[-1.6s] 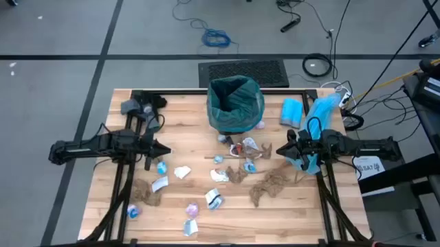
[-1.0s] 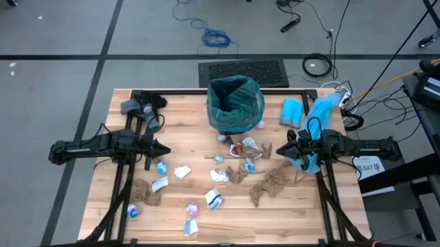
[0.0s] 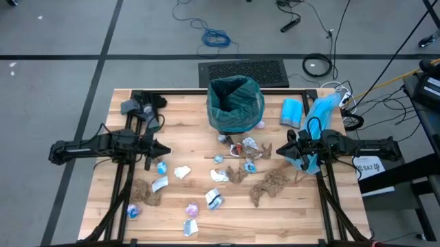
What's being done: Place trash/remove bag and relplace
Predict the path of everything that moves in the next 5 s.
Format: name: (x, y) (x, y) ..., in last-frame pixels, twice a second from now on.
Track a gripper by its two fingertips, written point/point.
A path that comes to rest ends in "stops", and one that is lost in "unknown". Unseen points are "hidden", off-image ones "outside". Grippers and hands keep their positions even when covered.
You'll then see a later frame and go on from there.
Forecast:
large crumpled brown paper: (274, 182) (274, 182) (274, 182) (274, 182) (274, 182) (274, 182) (274, 182) (274, 182) hidden hidden (274, 163)
crumpled brown paper strip: (258, 193) (258, 193) (258, 193) (258, 193) (258, 193) (258, 193) (258, 193) (258, 193) (256, 191) (254, 183) (253, 179)
robot's right gripper: (276, 152)/(276, 152) (274, 142)/(274, 141) (272, 155)/(272, 154) (278, 141)/(278, 141) (297, 131)/(297, 131) (289, 156)/(289, 156) (277, 176)/(275, 171) (271, 190)/(265, 181) (273, 187)/(269, 179) (268, 185)/(267, 181) (276, 176)/(276, 176)

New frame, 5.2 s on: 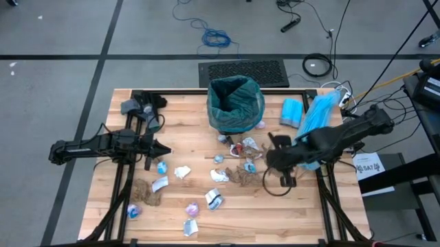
large crumpled brown paper: (274, 163) (261, 116) (238, 88) (232, 86) (225, 94) stops
crumpled brown paper strip: (253, 179) (253, 179) (253, 179) (253, 179) (253, 179) (253, 179) (253, 179) (253, 179) hidden (250, 176) (267, 167)
robot's right gripper: (271, 166)/(271, 166) (257, 112)/(257, 112) (237, 86)/(238, 85) (232, 84)/(237, 78) (251, 97)/(254, 89) (278, 133)/(279, 124) (262, 177)/(260, 167) (258, 185)/(255, 176) (250, 182)/(249, 177) (251, 179)/(251, 179) (268, 170)/(268, 170)

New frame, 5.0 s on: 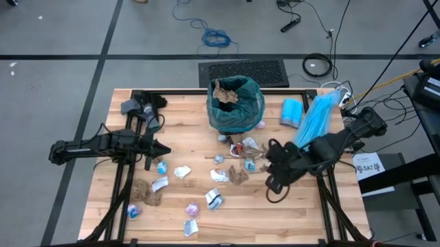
crumpled brown paper strip: (267, 167) (270, 146) (249, 98) (228, 90) (225, 96) (226, 98) (228, 99) (228, 99) (228, 99) (226, 99) (223, 99)
robot's left gripper: (171, 151)/(171, 152) (171, 151)/(171, 152) (171, 144)/(171, 144) (170, 137)/(170, 137) (164, 129)/(164, 129) (166, 127)/(166, 127) (167, 121)/(167, 121) (169, 120)/(169, 120) (172, 117)/(172, 118) stops
robot's right gripper: (268, 170)/(268, 170) (271, 144)/(271, 144) (247, 96)/(247, 96) (234, 86)/(234, 86) (226, 93)/(229, 92) (237, 93)/(245, 89) (271, 119)/(278, 112) (274, 130)/(277, 124) (263, 131)/(265, 124) (257, 129)/(259, 122) (263, 131)/(263, 131)

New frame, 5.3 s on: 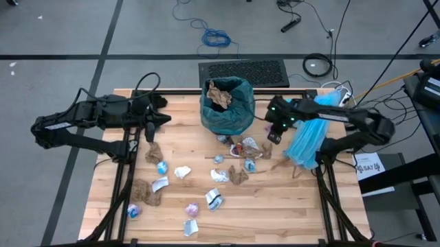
pink paper ball: (269, 128) (281, 118) (256, 102) (235, 94) (221, 89) hidden hidden hidden hidden hidden hidden
crumpled light blue wrapper: (250, 165) (250, 165) (250, 165) (250, 165) (250, 165) (250, 165) (250, 165) (250, 165) hidden hidden (259, 159)
robot's left gripper: (172, 117)/(173, 118) (172, 117)/(172, 117) (174, 117)/(175, 118) (178, 117)/(178, 118) (177, 121)/(178, 122) (178, 121)/(178, 122) (178, 122)/(178, 123) stops
robot's right gripper: (270, 133)/(270, 133) (281, 123)/(281, 123) (253, 106)/(253, 106) (224, 100)/(226, 99) (220, 93)/(226, 89) (245, 102)/(251, 97) (268, 140)/(273, 133) (253, 162)/(257, 155) (249, 170)/(253, 163) (252, 173)/(252, 172) (263, 162)/(264, 162)

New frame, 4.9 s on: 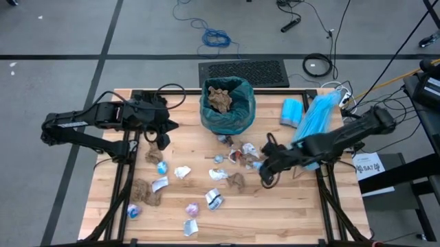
crumpled light blue wrapper: (258, 165) (265, 134) (232, 102) (221, 86) hidden hidden hidden hidden hidden hidden hidden
robot's left gripper: (178, 124)/(178, 125) (178, 124)/(178, 125) (178, 124)/(179, 125) (178, 124)/(179, 125) (180, 125)/(180, 126) (183, 129)/(184, 130) (168, 131)/(171, 134) (163, 136)/(172, 143) (155, 148)/(166, 152) (153, 153)/(164, 155) (158, 156)/(162, 157)
robot's right gripper: (260, 169)/(260, 168) (264, 135)/(264, 135) (231, 103)/(231, 103) (219, 91)/(223, 87) (219, 96)/(226, 89) (245, 98)/(251, 92) (267, 111)/(273, 104) (267, 122)/(273, 115) (269, 130)/(274, 122) (269, 131)/(274, 123) (271, 137)/(276, 129)

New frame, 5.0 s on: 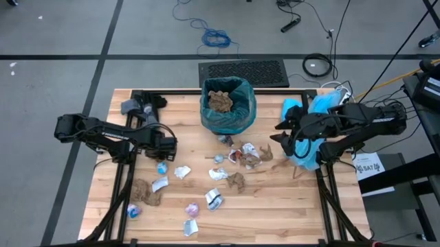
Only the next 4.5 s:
brown paper wad: (153, 153) hidden hidden (225, 89) (224, 97) (220, 102) stops
robot's left gripper: (158, 156)/(162, 157) (174, 151)/(175, 151) (190, 116)/(190, 116) (220, 95)/(220, 96) (224, 93)/(228, 97) (196, 106)/(200, 111) (172, 142)/(177, 147) (166, 167)/(172, 169) (159, 168)/(166, 169) (172, 170)/(173, 170)

